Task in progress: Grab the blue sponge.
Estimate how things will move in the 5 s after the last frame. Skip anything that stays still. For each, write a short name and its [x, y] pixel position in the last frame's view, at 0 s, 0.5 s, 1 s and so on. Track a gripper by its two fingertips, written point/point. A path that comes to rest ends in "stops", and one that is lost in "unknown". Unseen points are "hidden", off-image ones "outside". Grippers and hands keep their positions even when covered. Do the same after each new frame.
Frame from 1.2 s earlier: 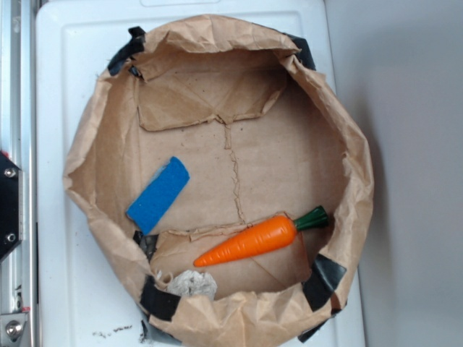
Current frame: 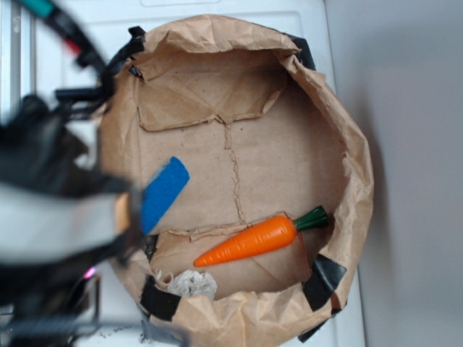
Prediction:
robot's right gripper: [86, 173]/[88, 290] [201, 119]/[205, 205] [201, 115]/[206, 202] [205, 110]/[210, 185] [204, 86]/[202, 150] [150, 106]/[142, 171] [141, 129]/[130, 189] [148, 141]/[144, 172] [136, 131]/[131, 169] [130, 96]/[120, 166] [130, 114]/[157, 177]

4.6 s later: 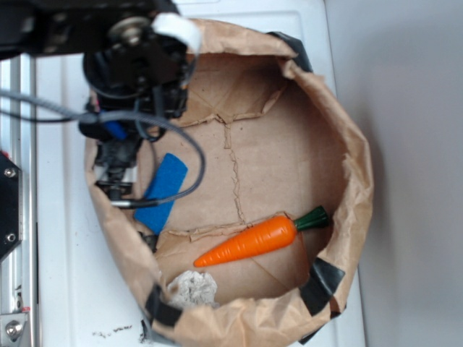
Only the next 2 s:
robot's right gripper: [126, 97]/[124, 168] [136, 118]/[169, 179] [144, 141]/[185, 193] [159, 162]/[198, 210] [173, 165]/[209, 210]

